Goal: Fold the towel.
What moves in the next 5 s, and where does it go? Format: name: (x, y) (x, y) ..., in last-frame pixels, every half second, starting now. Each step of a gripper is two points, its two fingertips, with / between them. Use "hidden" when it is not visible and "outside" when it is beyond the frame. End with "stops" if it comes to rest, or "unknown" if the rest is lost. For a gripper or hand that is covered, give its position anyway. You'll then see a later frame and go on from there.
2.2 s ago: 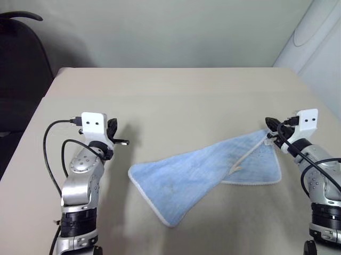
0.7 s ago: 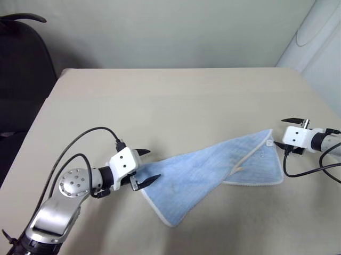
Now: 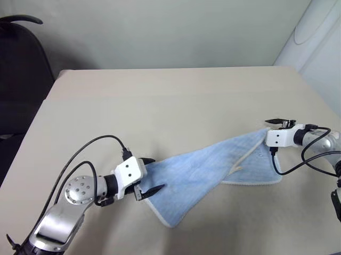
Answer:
light blue towel: (202, 171) (203, 171) (204, 171) (205, 171) (207, 170) (206, 170) (207, 171) (207, 172) (207, 170) (210, 150) (214, 111)
left gripper: (156, 160)/(165, 185) (157, 173)/(157, 204) (173, 196)/(164, 230) (179, 208)/(172, 234) (180, 209)/(178, 217) (176, 196)/(174, 219) (178, 202)/(173, 227) (181, 212)/(173, 235) (176, 211)/(173, 218) (158, 148)/(159, 151) (141, 69)/(143, 70)
right gripper: (266, 139)/(265, 121) (269, 132)/(268, 129) (278, 132)/(277, 130) (283, 136)/(282, 133) (286, 137)/(285, 134) (286, 136)/(285, 133) (285, 138)/(284, 135) (285, 140)/(283, 137) (283, 139)/(282, 136) (291, 125)/(291, 122) (304, 96)/(305, 93)

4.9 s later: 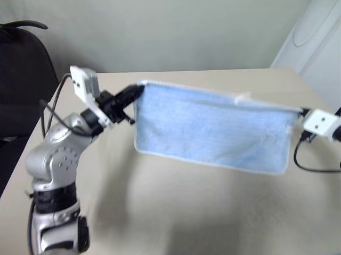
light blue towel: (213, 129) (215, 88) (214, 140) (206, 139) (198, 137) (198, 137) (198, 137) (197, 137) (197, 137) (202, 137) (213, 135)
left gripper: (142, 86)/(144, 87) (141, 61)/(143, 62) (148, 153)/(150, 155) (141, 148)/(144, 149) (135, 137)/(139, 139) (124, 138)/(139, 144) (122, 130)/(141, 140) (149, 123)/(165, 140) (156, 127)/(172, 144) (156, 131)/(171, 148) (155, 132)/(171, 149)
right gripper: (300, 112)/(300, 109) (308, 81)/(310, 78) (288, 148)/(289, 146) (276, 121)/(277, 119) (254, 116)/(256, 110) (256, 113)/(267, 99) (267, 117)/(274, 108) (263, 134)/(255, 122) (253, 129)/(249, 119) (258, 122)/(256, 119) (268, 118)/(267, 116)

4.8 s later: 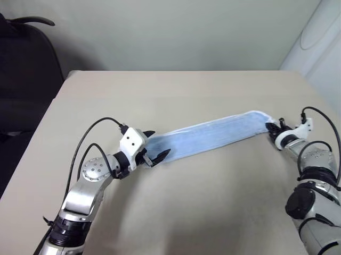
light blue towel: (208, 136) (221, 133) (213, 136) (212, 137) (212, 137) (212, 137) (211, 137) (211, 137) (206, 136) (192, 136) (189, 137)
left gripper: (155, 132)/(171, 149) (155, 132)/(170, 149) (155, 134)/(171, 151) (156, 140)/(168, 152) (156, 151)/(163, 154) (159, 158)/(161, 155) (159, 154)/(161, 151) (159, 151)/(160, 148) (153, 146)/(155, 143) (137, 145)/(139, 143) (137, 152)/(141, 147)
right gripper: (267, 126)/(265, 123) (270, 107)/(269, 105) (231, 139)/(236, 129) (226, 138)/(230, 127) (228, 126)/(229, 120) (229, 114)/(228, 111) (229, 112)/(228, 110) (229, 111)/(228, 108) (230, 111)/(229, 108) (230, 112)/(229, 109) (229, 115)/(228, 113)

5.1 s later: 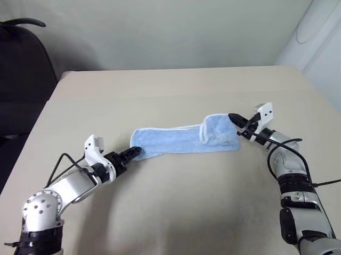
light blue towel: (189, 138) (190, 138) (191, 137) (193, 137) (191, 137) (172, 134) (196, 133) (201, 134) (201, 136) stops
left gripper: (137, 154)/(142, 148) (134, 160)/(143, 147) (142, 158)/(150, 145) (148, 152)/(152, 145) (149, 147)/(150, 144) (137, 133)/(138, 130) (198, 124)/(200, 122) (222, 137)/(226, 137) (210, 136)/(214, 137) (197, 135)/(202, 138) (181, 134)/(186, 137)
right gripper: (229, 116)/(228, 114) (223, 117)/(223, 115) (222, 118)/(221, 115) (223, 118)/(222, 115) (224, 117)/(223, 115) (227, 116)/(226, 114) (233, 114)/(233, 112) (248, 116)/(249, 114) (229, 125)/(229, 123) (210, 134)/(209, 132) (209, 136)/(208, 133)

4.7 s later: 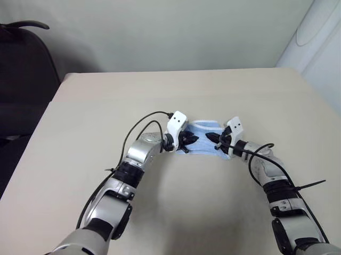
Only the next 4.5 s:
light blue towel: (202, 138) (202, 138) (202, 138) (201, 138) (199, 138) (216, 126) (271, 130) (305, 133) stops
left gripper: (194, 134)/(199, 138) (172, 134)/(177, 137) (150, 135)/(155, 136) (138, 136)/(143, 136) (142, 139)/(146, 138) (143, 141)/(148, 141) (150, 141)/(154, 140) (153, 138)/(157, 137) (136, 124)/(141, 123) (113, 108)/(120, 108)
right gripper: (206, 135)/(206, 133) (211, 136)/(210, 133) (216, 137)/(213, 132) (213, 137)/(210, 132) (203, 136)/(200, 132) (222, 124)/(221, 121) (276, 129)/(275, 126) (316, 136)/(317, 131) (300, 124)/(307, 119) (256, 99)/(272, 94)

